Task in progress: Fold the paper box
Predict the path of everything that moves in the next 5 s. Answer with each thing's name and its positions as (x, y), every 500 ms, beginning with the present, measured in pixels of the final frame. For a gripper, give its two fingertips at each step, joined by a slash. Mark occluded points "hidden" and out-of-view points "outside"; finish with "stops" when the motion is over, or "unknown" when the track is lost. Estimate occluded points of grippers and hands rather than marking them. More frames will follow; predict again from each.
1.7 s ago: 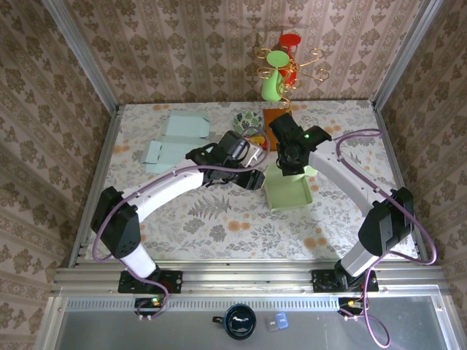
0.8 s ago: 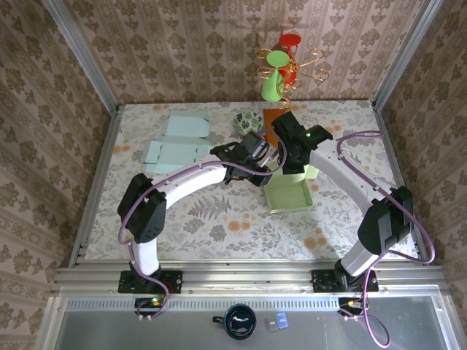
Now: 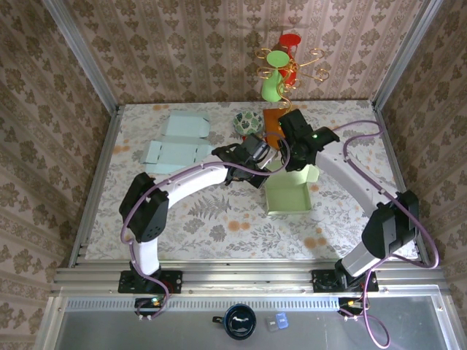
light green paper box: (289, 188) (260, 182) (252, 179) (252, 179) (252, 176) (253, 167) (255, 162) (255, 164) stops
robot's left gripper: (262, 176)/(263, 177) (236, 168)/(236, 169) (227, 166)/(228, 167) (227, 166)/(227, 166) (227, 165)/(228, 165) (231, 152)/(232, 152) (235, 153)/(236, 154) (236, 156)/(236, 156) stops
robot's right gripper: (284, 148)/(289, 162) (294, 137)/(306, 144) (275, 170)/(287, 167) (274, 168)/(281, 165) (276, 169)/(278, 168) (275, 154)/(276, 154) (275, 154)/(276, 154) (273, 161)/(274, 161) (263, 165)/(277, 169) (283, 145)/(296, 161) (288, 140)/(293, 157)

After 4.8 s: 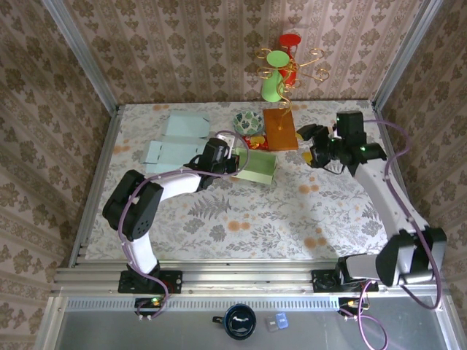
light green paper box: (256, 166) (257, 168) (256, 171) (253, 180) (253, 181) (252, 182) (251, 182) (252, 182) (254, 183) (256, 184) (258, 186)
robot's left gripper: (237, 158)/(237, 158) (237, 160)/(237, 161) (238, 162)/(239, 162) (231, 179)/(240, 181) (230, 189)/(241, 190) (207, 155)/(218, 149) (219, 164)/(230, 159) (221, 174)/(232, 169) (225, 178)/(236, 174) stops
robot's right gripper: (297, 136)/(302, 153) (281, 144)/(287, 160) (274, 154)/(281, 166) (271, 173)/(278, 183) (271, 169)/(280, 182) (270, 168)/(280, 182) (269, 166)/(279, 181) (266, 166)/(276, 181) (265, 171)/(276, 185) (270, 181)/(280, 191) (271, 185)/(281, 193)

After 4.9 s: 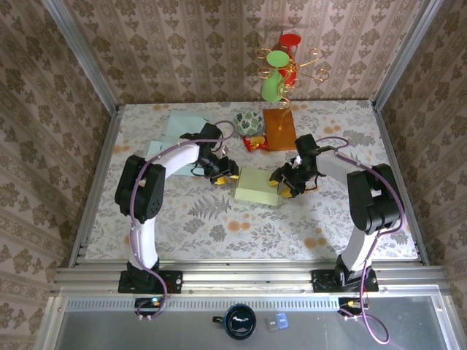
light green paper box: (258, 186) (258, 187) (258, 187) (258, 187) (260, 184) (259, 182) (258, 177) (260, 179) (263, 186) (269, 191) (276, 192)
robot's left gripper: (227, 181)/(237, 177) (230, 178)/(240, 174) (234, 182)/(241, 180) (238, 183)/(241, 182) (239, 183)/(240, 182) (235, 183)/(237, 182) (231, 180)/(236, 178) (236, 158)/(244, 165) (238, 174)/(243, 192) (242, 181)/(243, 202) (255, 182)/(254, 202)
robot's right gripper: (271, 184)/(280, 193) (272, 187)/(281, 195) (272, 187)/(280, 194) (272, 186)/(282, 194) (272, 181)/(283, 192) (265, 175)/(274, 185) (263, 171)/(268, 178) (269, 171)/(273, 180) (277, 182)/(278, 194) (284, 189)/(283, 200) (288, 190)/(287, 202)

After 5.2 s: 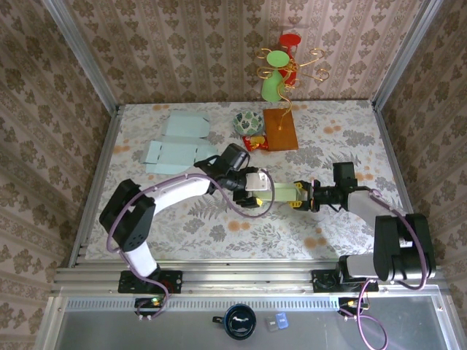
robot's left gripper: (261, 182)/(260, 202) (265, 184)/(264, 200) (267, 183)/(267, 199) stops
robot's right gripper: (289, 191)/(288, 202) (297, 187)/(296, 204) (305, 175)/(306, 196) (331, 171)/(340, 183) (313, 182)/(327, 183) (308, 185)/(319, 185) (305, 185)/(315, 185) (304, 186)/(312, 186) (304, 182)/(312, 181) (306, 182)/(311, 181) (308, 181)/(308, 181)

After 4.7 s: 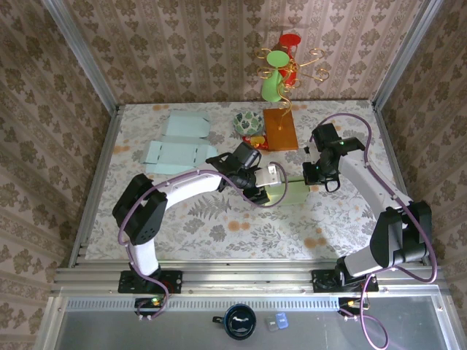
robot's left gripper: (267, 184)/(269, 198) (267, 187)/(268, 197) (267, 185)/(269, 196) (261, 180)/(266, 193) (251, 169)/(256, 174) (256, 178)/(262, 182) (256, 181)/(259, 183) stops

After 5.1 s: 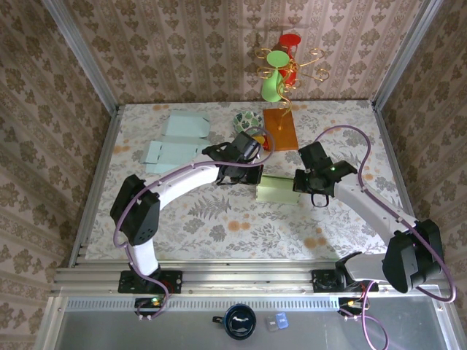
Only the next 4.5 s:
robot's right gripper: (301, 184)/(302, 185) (300, 187)/(305, 188) (300, 181)/(308, 200) (297, 171)/(298, 189) (297, 180)/(298, 193) (297, 183)/(298, 193) (297, 183)/(298, 193) (296, 184)/(298, 194) (296, 184)/(298, 194) (287, 170)/(290, 191)

